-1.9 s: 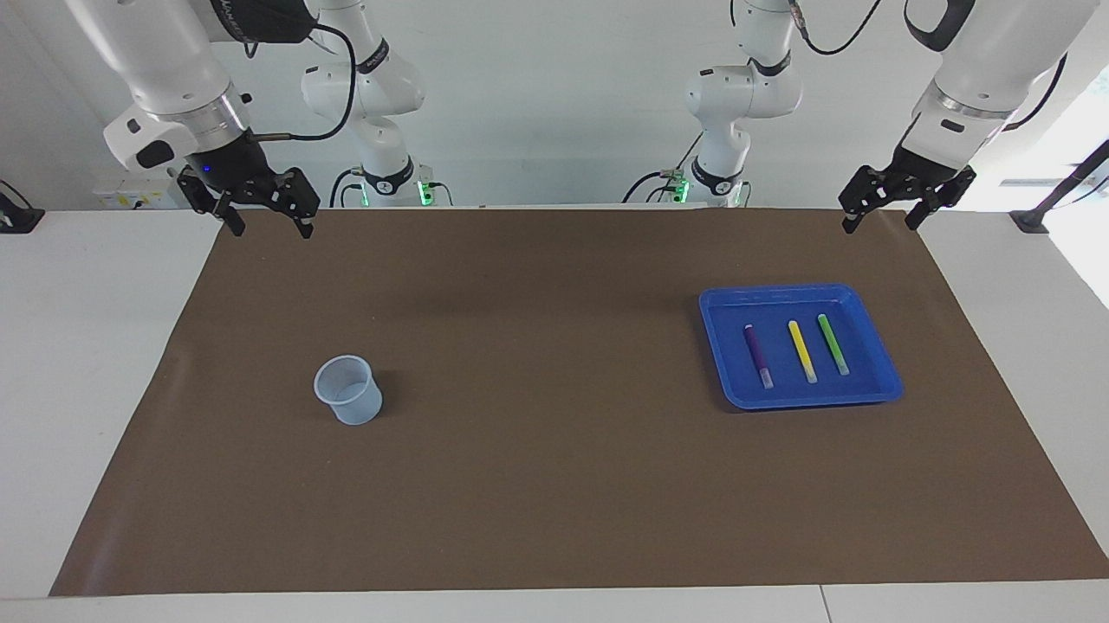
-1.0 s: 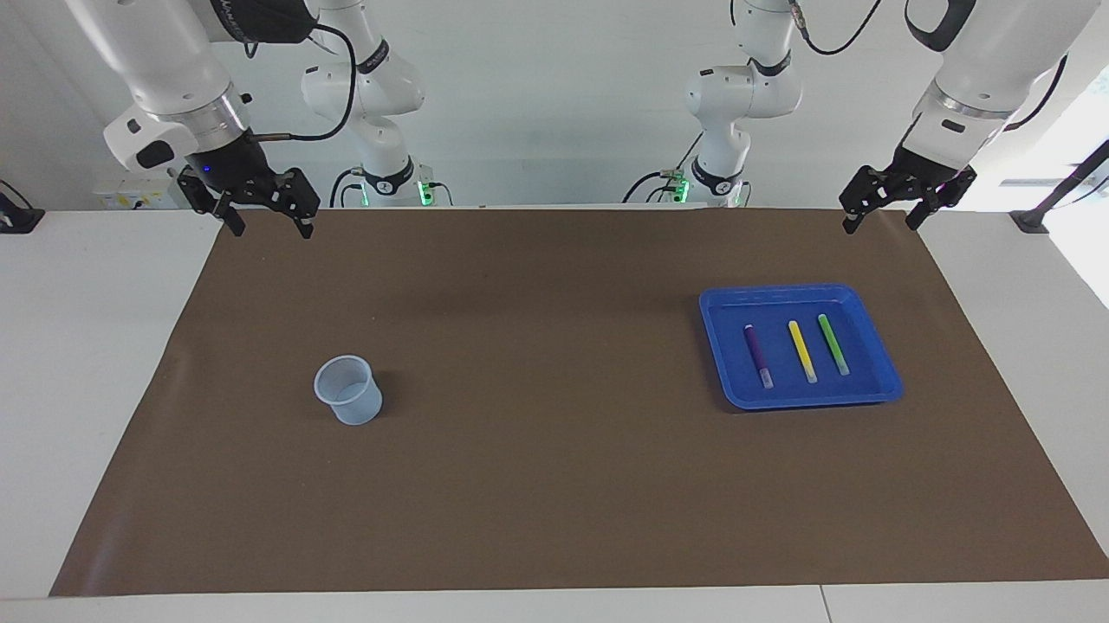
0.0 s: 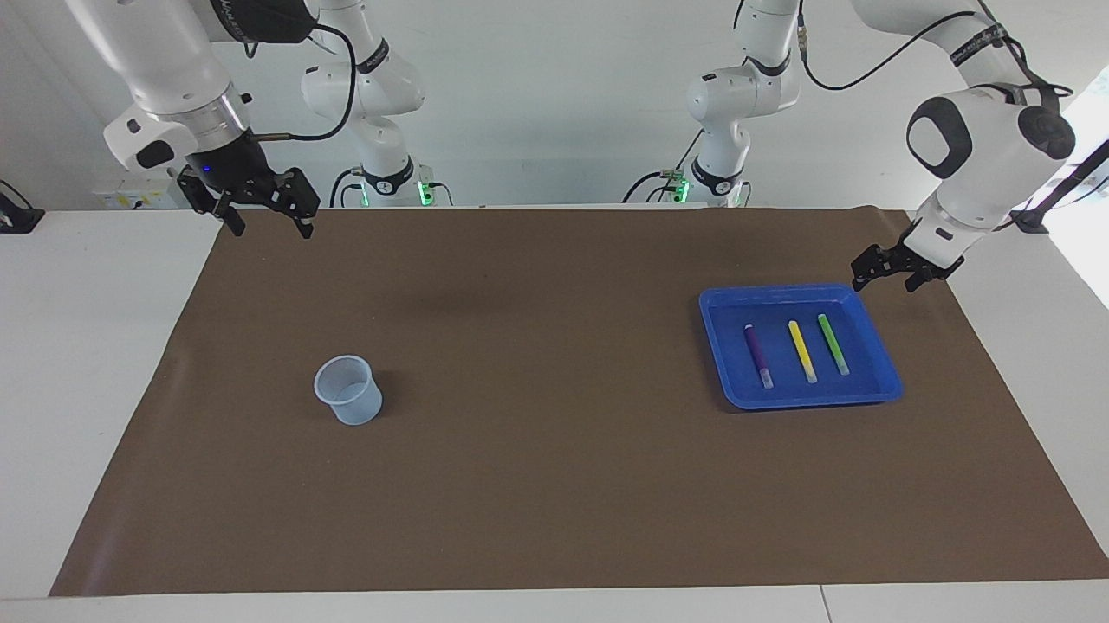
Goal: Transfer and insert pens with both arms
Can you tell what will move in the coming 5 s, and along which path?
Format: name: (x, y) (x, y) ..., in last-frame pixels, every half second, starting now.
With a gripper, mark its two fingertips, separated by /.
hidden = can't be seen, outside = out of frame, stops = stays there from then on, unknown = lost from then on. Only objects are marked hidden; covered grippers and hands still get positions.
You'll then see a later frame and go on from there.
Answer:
green pen: (834, 344) (834, 344) (834, 344) (834, 344) (834, 344) (834, 344) (834, 344) (834, 344) (839, 318) (793, 279) (695, 235)
robot's left gripper: (859, 287)/(908, 287) (834, 329)/(880, 330) (823, 338)/(866, 342) (819, 342)/(854, 346) (816, 346)/(847, 349) (822, 350)/(847, 352) (831, 353)/(838, 354) (836, 353)/(844, 354) (843, 326)/(851, 326) (777, 276)/(781, 272) (691, 241)/(693, 234)
robot's right gripper: (243, 231)/(306, 233) (243, 231)/(306, 233) (243, 231)/(306, 233) (243, 231)/(306, 233) (243, 231)/(306, 233) (243, 231)/(306, 233) (243, 231)/(306, 233) (243, 231)/(306, 233) (243, 231)/(306, 233) (248, 231)/(312, 233) (321, 233)/(379, 226)

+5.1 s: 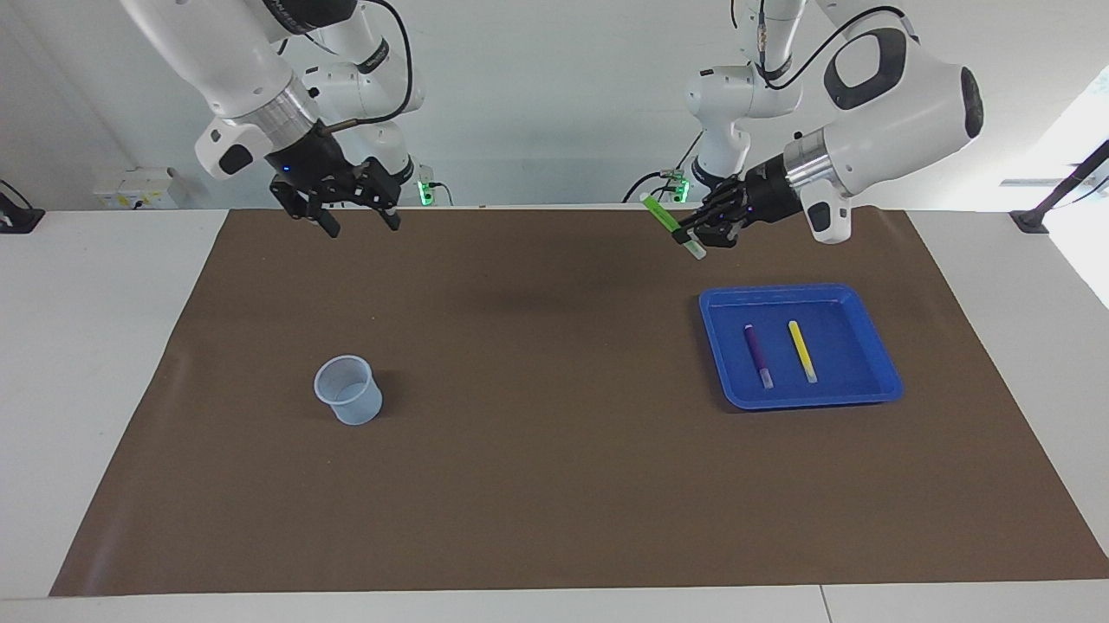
green pen: (674, 227) (617, 227) (597, 220) (579, 227) (579, 227) (579, 227) (567, 232) (513, 251) (438, 280) (344, 342) (338, 363)
robot's left gripper: (676, 238)/(678, 231) (602, 234)/(601, 227) (588, 234)/(587, 226) (584, 238)/(582, 230) (584, 238)/(582, 230) (583, 238)/(581, 230) (581, 243)/(577, 231) (613, 265)/(597, 223) (662, 286)/(654, 250) (746, 292)/(756, 264) (795, 301)/(831, 286)
robot's right gripper: (343, 232)/(399, 225) (452, 224)/(501, 226) (528, 221)/(577, 225) (543, 212)/(591, 219) (542, 208)/(588, 214) (561, 219)/(574, 220) (559, 221)/(568, 222) (491, 243)/(501, 244) (392, 295)/(403, 294) (323, 341)/(335, 338) (322, 353)/(333, 350)

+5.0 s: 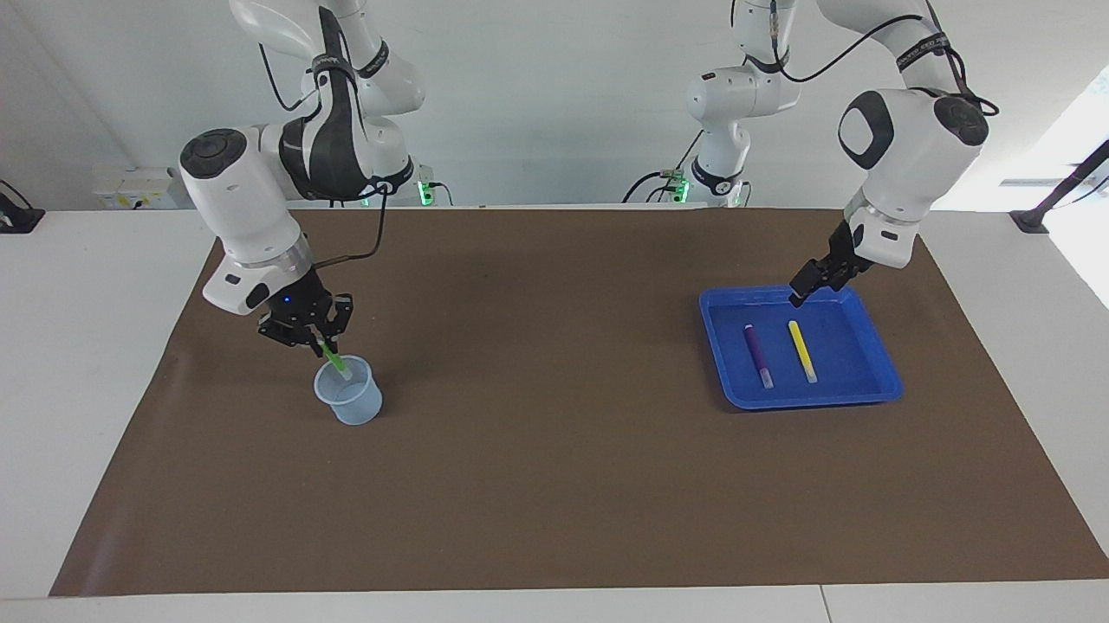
yellow pen: (802, 351) (802, 351) (802, 351) (802, 351) (802, 351) (804, 351) (810, 350) (817, 334) (755, 282) (688, 260) (587, 240)
robot's left gripper: (796, 303)/(832, 289) (799, 346)/(845, 345) (793, 356)/(835, 359) (788, 353)/(824, 356) (792, 355)/(813, 357) (799, 356)/(807, 357) (808, 354)/(816, 355) (804, 327)/(811, 326) (750, 286)/(752, 281) (675, 254)/(675, 247) (580, 245)/(579, 237)
robot's right gripper: (322, 353)/(333, 350) (331, 360)/(341, 357) (332, 359)/(343, 356) (320, 360)/(354, 350) (298, 361)/(355, 345) (252, 310)/(314, 305) (217, 251)/(283, 253) (212, 241)/(276, 244) (212, 241)/(277, 244) (248, 243)/(311, 241) (371, 232)/(428, 228)

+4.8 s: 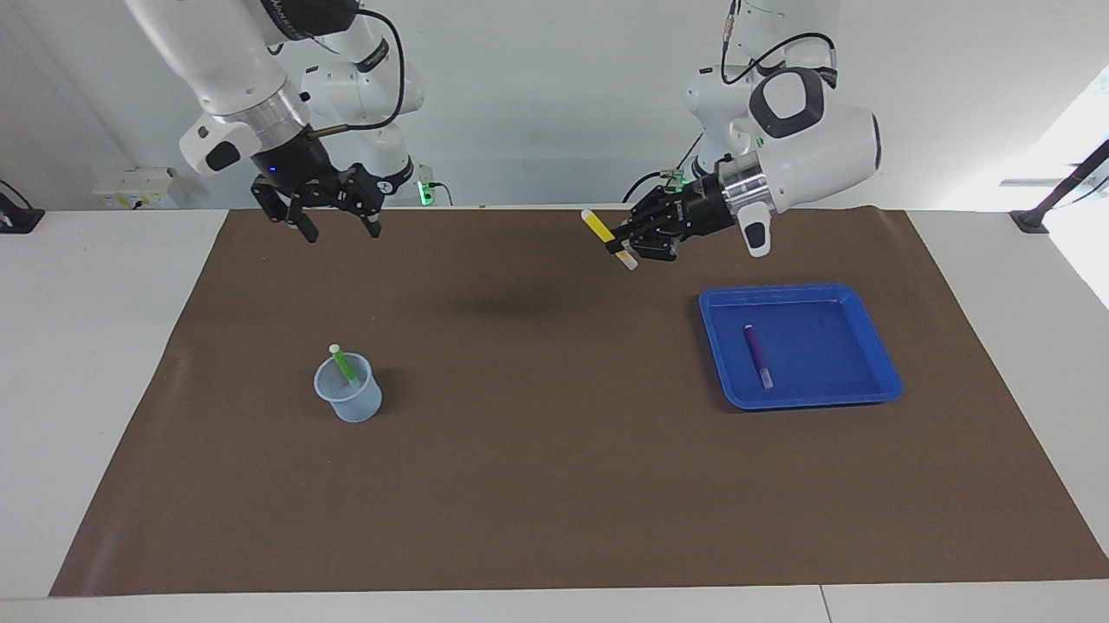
yellow pen: (608, 241) (549, 239) (539, 237) (539, 239) (537, 239) (537, 239) (470, 267) (377, 305) (340, 354) (328, 381) (327, 390)
robot's left gripper: (603, 247)/(603, 240) (548, 246)/(546, 239) (537, 246)/(535, 238) (538, 248)/(535, 240) (536, 248)/(533, 240) (538, 249)/(535, 242) (544, 263)/(527, 227) (565, 276)/(544, 237) (623, 299)/(620, 264) (703, 317)/(714, 288) (750, 337)/(786, 322)
robot's right gripper: (328, 237)/(386, 232) (434, 224)/(489, 219) (478, 224)/(532, 219) (491, 231)/(542, 226) (514, 234)/(540, 231) (520, 234)/(530, 232) (473, 254)/(484, 253) (350, 304)/(361, 301) (309, 355)/(321, 351) (302, 370)/(314, 367) (305, 378)/(316, 375)

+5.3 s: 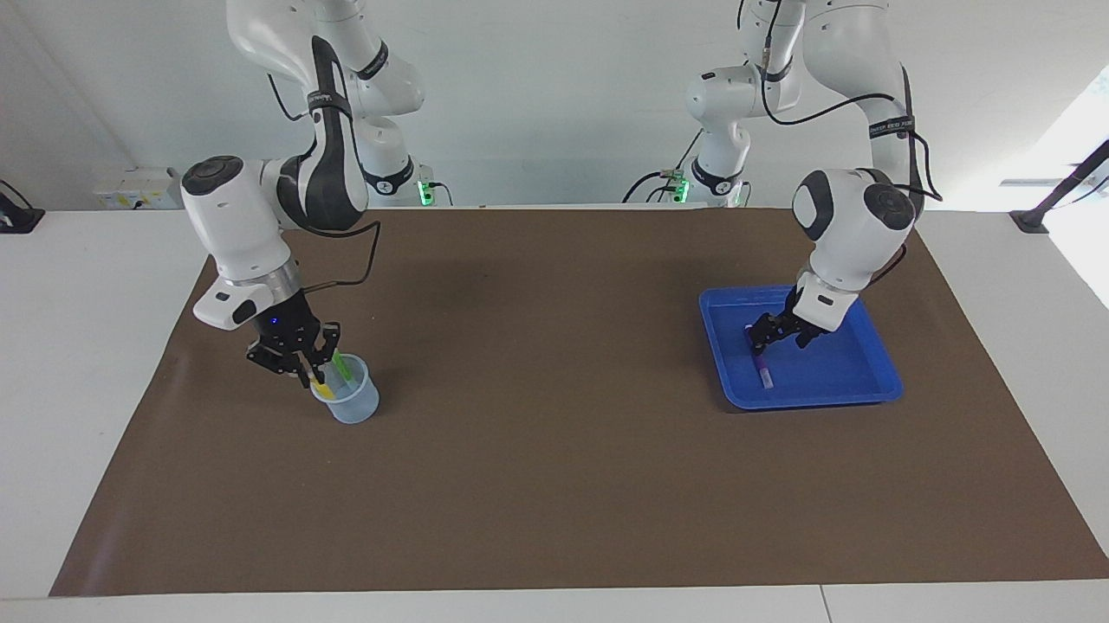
purple pen: (759, 356) (759, 356) (759, 356) (762, 356) (772, 342) (753, 299) (710, 263) (616, 242) (562, 250) (546, 253) (542, 253)
robot's left gripper: (757, 354)/(798, 346) (743, 365)/(784, 362) (753, 367)/(773, 367) (759, 369)/(767, 369) (770, 357)/(778, 357) (755, 313)/(761, 310) (695, 266)/(697, 260) (623, 252)/(623, 244) (560, 263)/(557, 255) (544, 263)/(540, 255) (545, 264)/(541, 257)
robot's right gripper: (309, 384)/(320, 381) (300, 386)/(332, 380) (276, 380)/(335, 369) (236, 323)/(300, 323) (221, 266)/(287, 268) (222, 256)/(288, 258) (273, 253)/(337, 253) (383, 238)/(436, 236) (471, 238)/(521, 236) (501, 232)/(549, 227) (512, 244)/(540, 241)

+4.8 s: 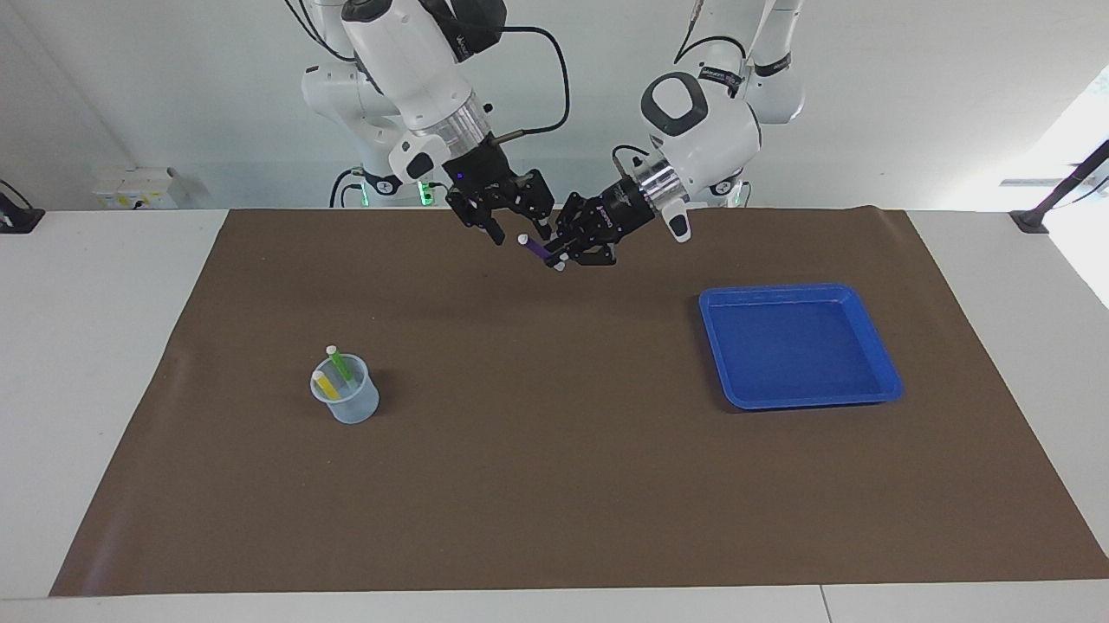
green pen: (347, 374) (347, 374) (347, 374) (347, 374) (347, 374) (349, 382) (354, 391) stops
purple pen: (542, 253) (541, 253) (529, 259) (482, 280) (374, 341) (341, 375) (343, 381) (345, 385) stops
robot's left gripper: (545, 264)/(541, 256) (544, 264)/(540, 256) (548, 270)/(540, 255) (564, 280)/(539, 238) (631, 314)/(599, 276) (688, 327)/(680, 294) (752, 316)/(778, 292) (834, 264)/(890, 259) (804, 227)/(867, 233) (811, 250)/(873, 255) (839, 250)/(899, 252)
robot's right gripper: (504, 242)/(546, 238) (522, 244)/(532, 243) (515, 248)/(525, 247) (455, 276)/(465, 273) (348, 330)/(360, 327) (325, 362)/(336, 359) (332, 368)/(342, 364) (335, 378)/(346, 375) (308, 380)/(362, 365) (272, 348)/(334, 332) (231, 279)/(298, 279)

